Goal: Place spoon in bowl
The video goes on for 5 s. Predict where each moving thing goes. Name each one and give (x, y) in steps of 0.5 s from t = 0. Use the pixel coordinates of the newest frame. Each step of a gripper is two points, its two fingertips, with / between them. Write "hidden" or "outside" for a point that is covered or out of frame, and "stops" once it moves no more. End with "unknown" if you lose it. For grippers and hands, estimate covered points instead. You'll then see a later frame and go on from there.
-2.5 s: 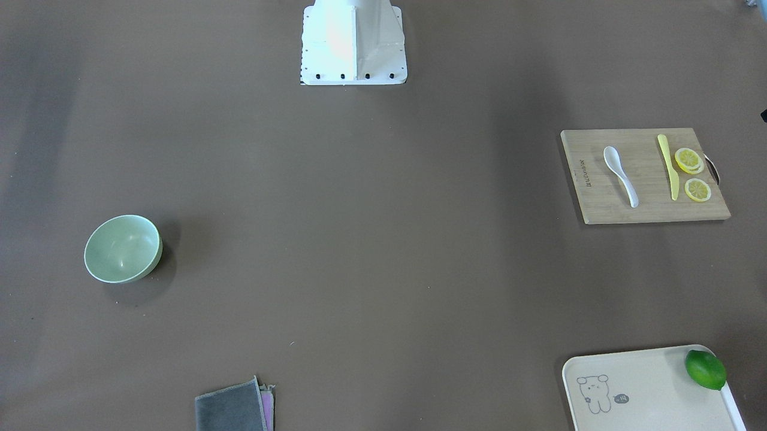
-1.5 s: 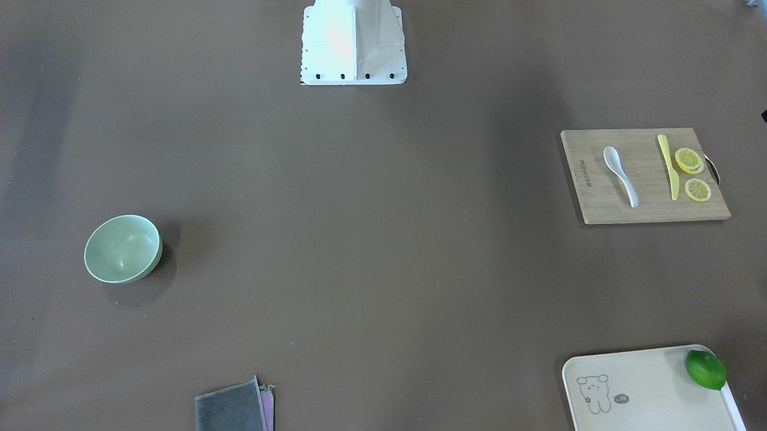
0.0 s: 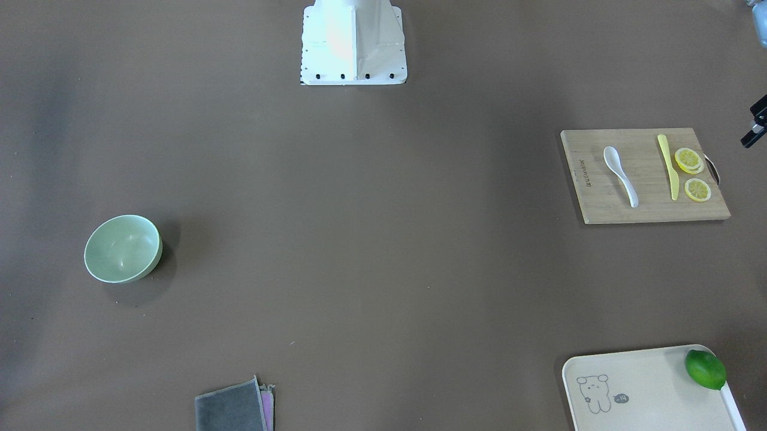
pale green bowl: (123, 249) (123, 249) (123, 249) (123, 249) (134, 247) (192, 233) (249, 220) (306, 199) (343, 185) stops
robot's left gripper: outside/(751, 150) outside/(740, 150) outside/(740, 148) outside/(740, 148) outside/(740, 148) outside/(740, 147) outside/(739, 147) outside/(738, 146) outside/(737, 146) outside/(726, 146) (705, 158)/(666, 147)
robot's right gripper: outside (56, 209)/(9, 213) (111, 242)/(74, 239) (115, 247)/(87, 242) (117, 248)/(100, 245) (131, 244)/(130, 244) (210, 223)/(208, 223) (296, 184)/(294, 184) (321, 181)/(315, 179) (316, 187)/(280, 179) (216, 195)/(168, 191)

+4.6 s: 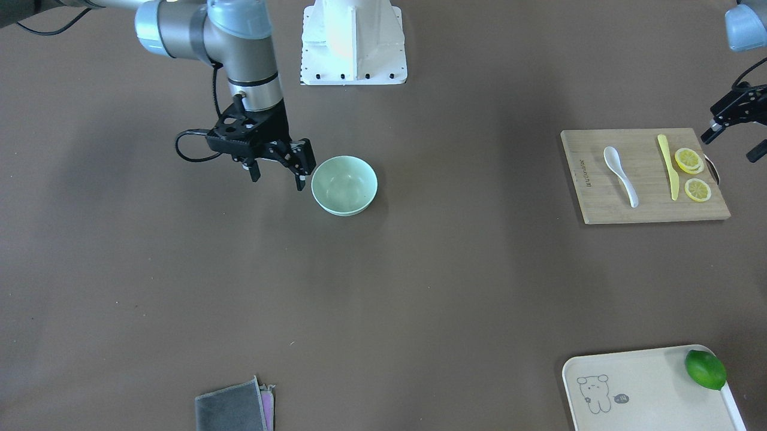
white spoon: (620, 174) (620, 174) (620, 174) (620, 174) (619, 174) (619, 174) (603, 178) (575, 185) (507, 182) (416, 174) (359, 174)
robot's left gripper: (751, 162)/(707, 145) (698, 156)/(660, 148) (675, 170)/(639, 168) (658, 195)/(626, 194) (649, 198)/(622, 197) (641, 197)/(619, 196) (630, 198)/(623, 197) (602, 208)/(595, 207) (487, 212)/(480, 210) (385, 194)/(378, 193) (359, 198)/(352, 197)
robot's right gripper: (298, 188)/(257, 180) (178, 196)/(128, 194) (38, 173)/outside outside outside outside outside outside outside outside outside

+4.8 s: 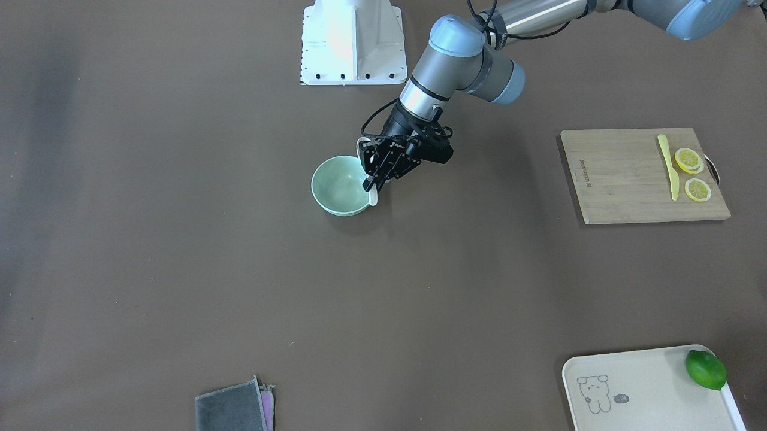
white spoon: (367, 169) (350, 181) (348, 188) (347, 194) (346, 201) stops
robot's left gripper: (371, 192)/(364, 191) (353, 204)/(346, 203) (372, 205)/(338, 201) (453, 179)/(412, 171) (630, 168)/(580, 158) outside/(743, 145) outside/(762, 129) outside/(758, 116) outside/(760, 108) outside/(764, 107) outside/(765, 108)

